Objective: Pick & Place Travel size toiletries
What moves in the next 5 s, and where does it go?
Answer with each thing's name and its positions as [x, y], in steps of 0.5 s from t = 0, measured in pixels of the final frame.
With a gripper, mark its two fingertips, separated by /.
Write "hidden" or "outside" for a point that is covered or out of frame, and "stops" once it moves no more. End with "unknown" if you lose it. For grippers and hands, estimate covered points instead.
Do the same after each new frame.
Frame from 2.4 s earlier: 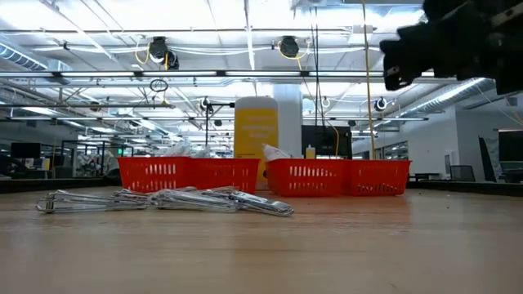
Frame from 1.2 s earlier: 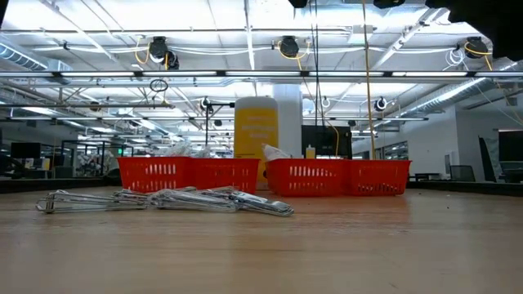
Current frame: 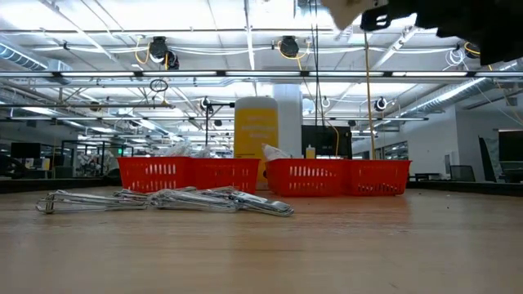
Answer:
small labeled plastic bag: [346, 3] [309, 77] [302, 132] [300, 158] [299, 159] [299, 163] stops
robot's left gripper: outside [241, 12]/[257, 11] [210, 55]/[223, 56] [204, 76]/[217, 78] [204, 77]/[217, 78] [207, 76]/[220, 76] [208, 77]/[222, 77] [209, 77]/[222, 77] [209, 90]/[221, 89] [141, 118]/[141, 103] [98, 170]/[97, 162]
robot's right gripper: outside [326, 70]/[325, 70] [318, 122]/[318, 122] [321, 152]/[320, 149] [324, 127]/[322, 123] [302, 108]/[302, 108] [305, 168]/[305, 168] [302, 148]/[302, 148] [322, 58]/[322, 58] [388, 38]/[388, 38] [406, 55]/[406, 55]

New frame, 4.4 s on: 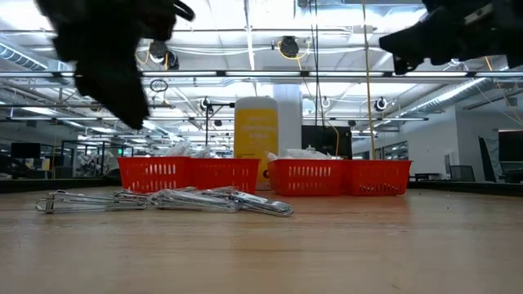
silver nail clipper: [92, 202] [92, 202] [89, 203] [89, 203] [117, 181] [187, 126] [217, 116] [221, 136] hidden hidden hidden
robot's left gripper: [149, 128]/[153, 116] [107, 151]/[106, 139] [91, 210]/[88, 211] [83, 223]/[80, 227] [87, 214]/[86, 215] [191, 112]/[193, 109] [235, 128]/[237, 126] [230, 140]/[234, 138] [228, 141]/[236, 138] [228, 128]/[243, 119] [213, 95]/[222, 82]
robot's right gripper: [382, 41]/[382, 41] [406, 59]/[406, 59] [407, 54]/[407, 54] [406, 49]/[406, 49] [406, 53]/[406, 53] [407, 54]/[407, 54] stops

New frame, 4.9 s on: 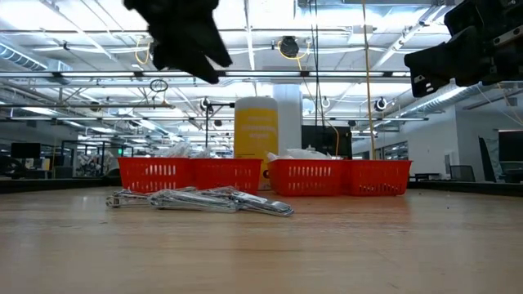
plastic-wrapped nail clipper: [177, 196] [177, 196] [177, 196] [177, 196] [177, 196] [178, 197] [179, 198] [182, 175] [207, 131] [232, 124] [233, 145]
silver nail clipper: [208, 196] [208, 196] [209, 196] [212, 196] [216, 196] [219, 196] [222, 197] [218, 198] [212, 198] stops
silver nail clipper: [150, 199] [150, 199] [150, 199] [151, 200] [151, 200] [151, 200] [146, 201] [130, 203] stops
silver nail clipper: [260, 203] [260, 203] [260, 203] [261, 203] [263, 204] [269, 205] [274, 207] stops
robot's left gripper: [223, 84]/[234, 69] [196, 156]/[207, 155] [164, 173]/[177, 178] [157, 196]/[169, 206] [158, 212]/[169, 221] [162, 215]/[166, 225] [170, 219]/[172, 222] [183, 198]/[184, 199] [240, 103]/[243, 102] [248, 116]/[252, 115] [246, 142]/[249, 141]

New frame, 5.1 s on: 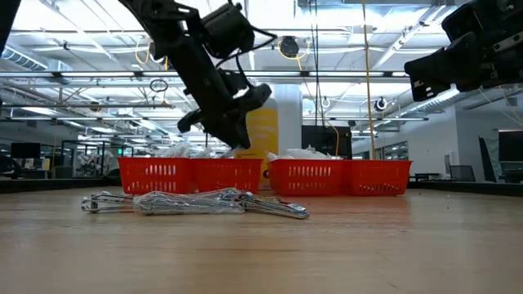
robot's left gripper: [245, 149]/[249, 148] [243, 157]/[252, 155] [245, 156]/[257, 153] [257, 106]/[263, 97] [235, 141]/[238, 133] [216, 193]/[218, 195] [206, 201]/[208, 206] [203, 211]/[206, 216] [202, 212]/[205, 217] [202, 215]/[203, 218] [201, 216]/[203, 218]

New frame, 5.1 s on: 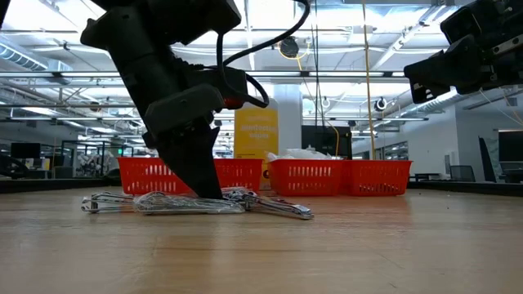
silver nail clipper: [217, 197] [222, 162] [226, 128] [228, 110] [227, 119] [225, 127] [227, 133] [230, 136] [234, 140] hidden hidden
robot's left gripper: [201, 216]/[203, 217] [215, 184]/[216, 184] [237, 110]/[239, 109] [244, 113]/[247, 112] [238, 123]/[241, 122] [234, 128]/[237, 128] [235, 132]/[238, 131] [240, 140]/[244, 139] [240, 142]/[245, 141] [236, 143]/[250, 139] [247, 137]/[261, 129]
robot's right gripper: [406, 68]/[406, 68] [406, 69]/[406, 69] [405, 72]/[405, 72] [405, 72]/[405, 72] [406, 74]/[406, 74] [406, 74]/[406, 74] [406, 74]/[406, 74] [406, 75]/[406, 75] [405, 79]/[405, 79] stops

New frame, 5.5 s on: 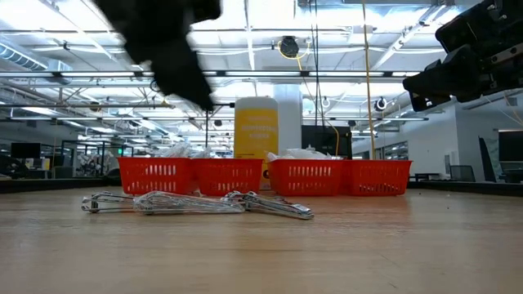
silver nail clipper: [130, 203] [130, 203] [130, 203] [133, 203] [142, 204] [163, 202] [176, 170] [208, 99] [218, 79] [228, 67] [235, 75]
plastic-wrapped nail clipper: [189, 204] [189, 204] [189, 204] [191, 204] [197, 204] [210, 203] stops
robot's left gripper: [222, 106]/[220, 91] [150, 138]/[146, 131] [132, 202]/[126, 205] [129, 217]/[124, 220] [128, 218]/[124, 221] [153, 210]/[153, 211] [175, 174]/[175, 174] [209, 101]/[210, 100] [235, 55]/[235, 53] [228, 69]/[229, 67] [234, 77]/[235, 76]
robot's right gripper: [405, 80]/[405, 80] [405, 79]/[405, 79] [405, 80]/[405, 80] [405, 80]/[405, 80] [405, 80]/[405, 80] [405, 80]/[405, 80] [405, 81]/[405, 81] [405, 83]/[405, 83] [406, 82]/[406, 82] [421, 79]/[421, 79] [431, 78]/[431, 78]

